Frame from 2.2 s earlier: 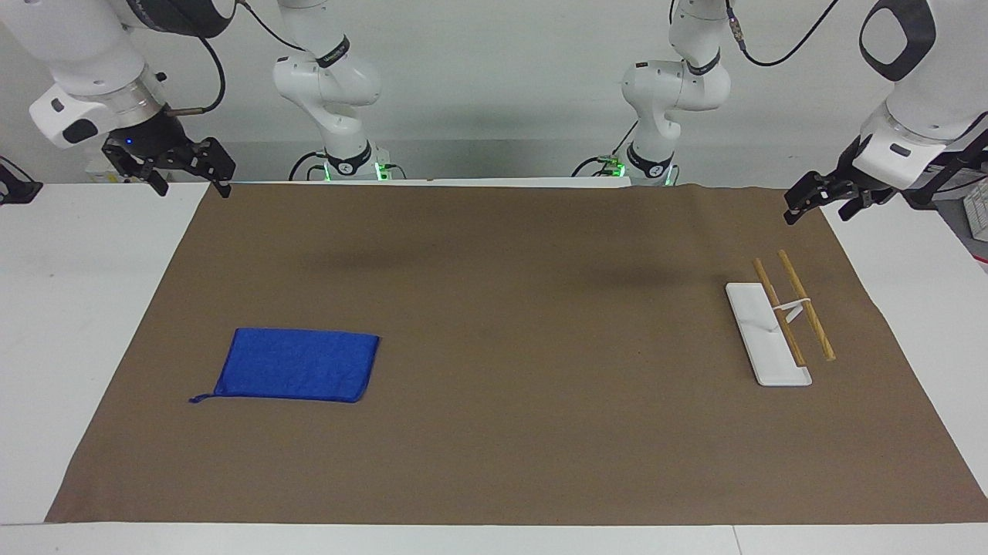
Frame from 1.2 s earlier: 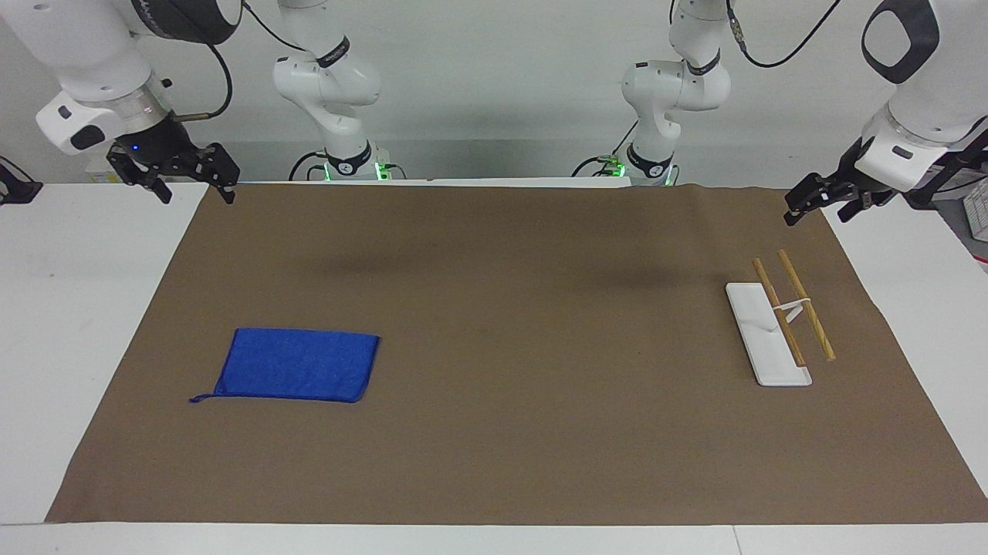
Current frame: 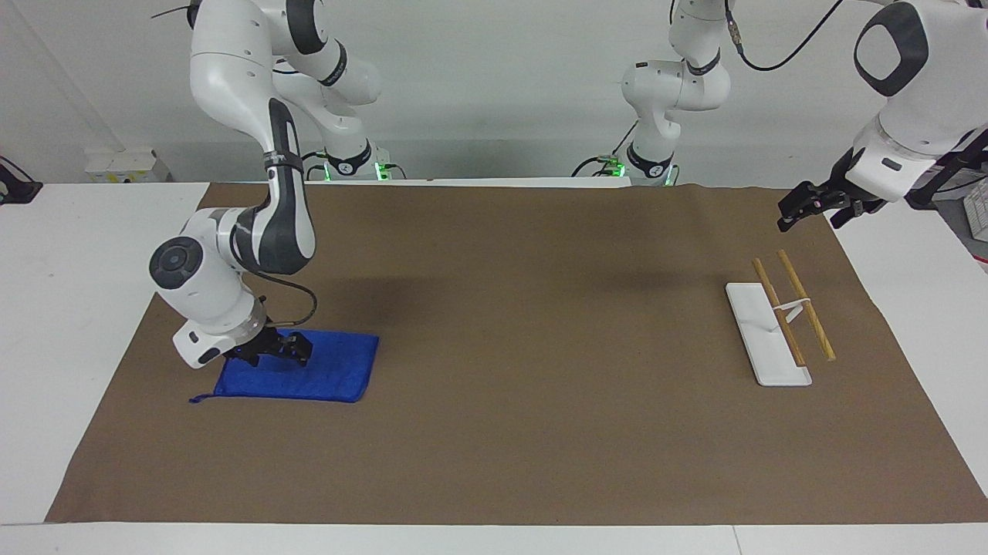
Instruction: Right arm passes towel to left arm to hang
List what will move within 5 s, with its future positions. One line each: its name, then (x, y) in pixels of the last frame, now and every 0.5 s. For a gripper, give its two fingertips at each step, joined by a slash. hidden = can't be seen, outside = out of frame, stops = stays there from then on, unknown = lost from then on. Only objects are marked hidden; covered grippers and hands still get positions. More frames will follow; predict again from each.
blue towel: (298, 365) (298, 365) (300, 363) (303, 361) (329, 348) (399, 323) (488, 298) (550, 283) (555, 278) (567, 276) (568, 278)
robot's left gripper: (785, 227)/(834, 223) (777, 227)/(827, 225) (777, 228)/(826, 225) (777, 228)/(826, 225) (776, 228)/(825, 226) (749, 238)/(795, 231) (689, 260)/(705, 235) (625, 291)/(622, 253) (612, 308)/(607, 271) (598, 313)/(594, 278) (582, 307)/(581, 287)
robot's right gripper: (259, 363)/(304, 362) (271, 359)/(313, 358) (280, 359)/(309, 358) (293, 358)/(298, 358) (289, 340)/(293, 340) (397, 316)/(399, 317) (473, 287)/(475, 289) (533, 273)/(534, 275) (541, 267)/(542, 269) (555, 265)/(556, 267) (561, 265)/(562, 267)

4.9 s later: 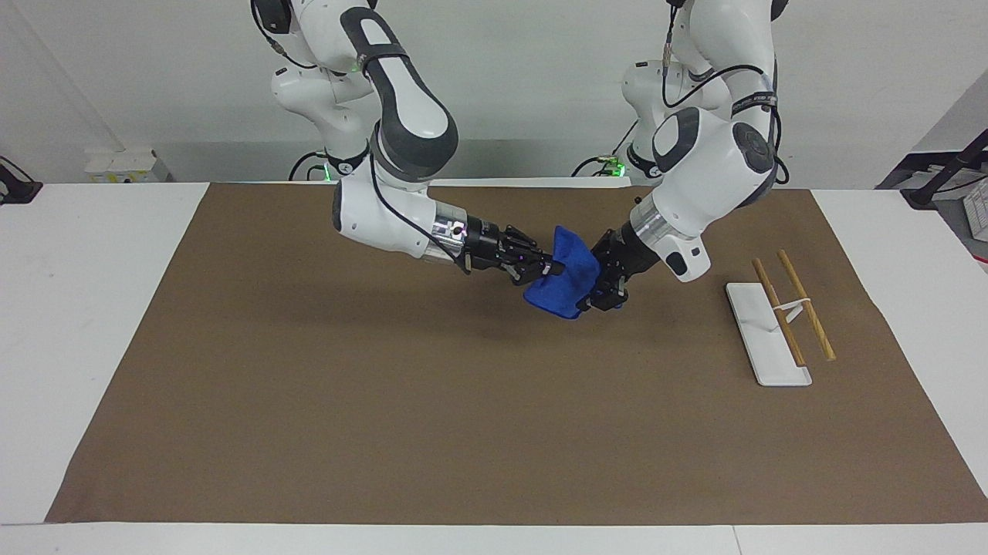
blue towel: (567, 276) (570, 281) (574, 287) (606, 309) (677, 316) (749, 309) (785, 306) (803, 307) (814, 307) (816, 307) (802, 310)
robot's left gripper: (582, 309)/(582, 284) (582, 297)/(582, 297) (585, 297)/(585, 296) (613, 306)/(613, 305) (690, 318)/(691, 317) (769, 307)/(770, 306) (810, 306)/(811, 305) (839, 308)/(840, 308) (852, 309)/(852, 308) (855, 309)/(857, 307) (847, 312)/(869, 296)
robot's right gripper: (560, 265)/(561, 267) (562, 265)/(563, 267) (543, 263)/(555, 279) (418, 290)/(457, 297) (248, 264)/(301, 272) (195, 186)/(252, 199) (164, 169)/(223, 180) (165, 169)/(224, 179) (165, 171)/(223, 180) (172, 171)/(230, 179) (174, 171)/(232, 179)

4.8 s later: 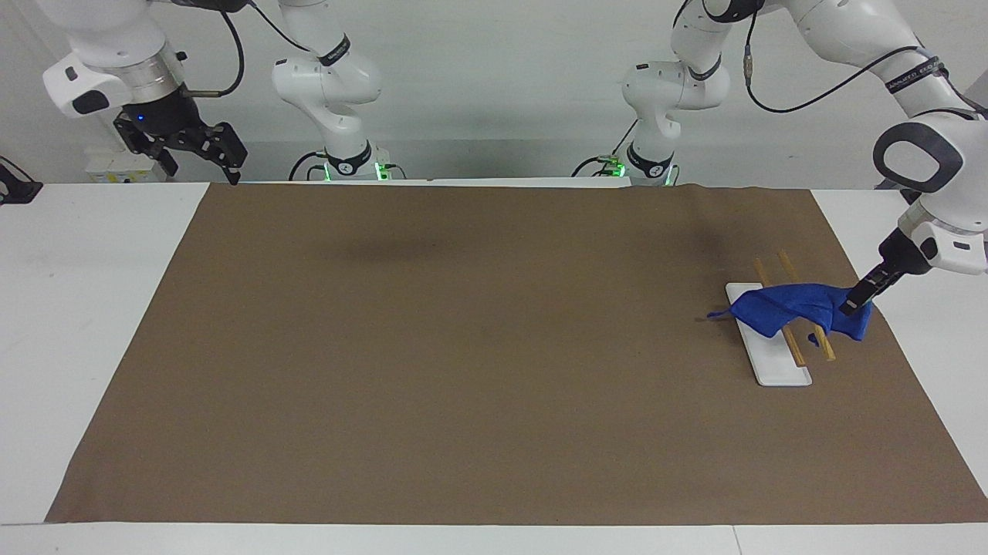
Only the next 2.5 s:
robot's left gripper: (848, 312)/(865, 299) (852, 311)/(877, 294) (848, 307)/(889, 298) (774, 297)/(823, 298) (762, 253)/(813, 254) (764, 253)/(815, 254)

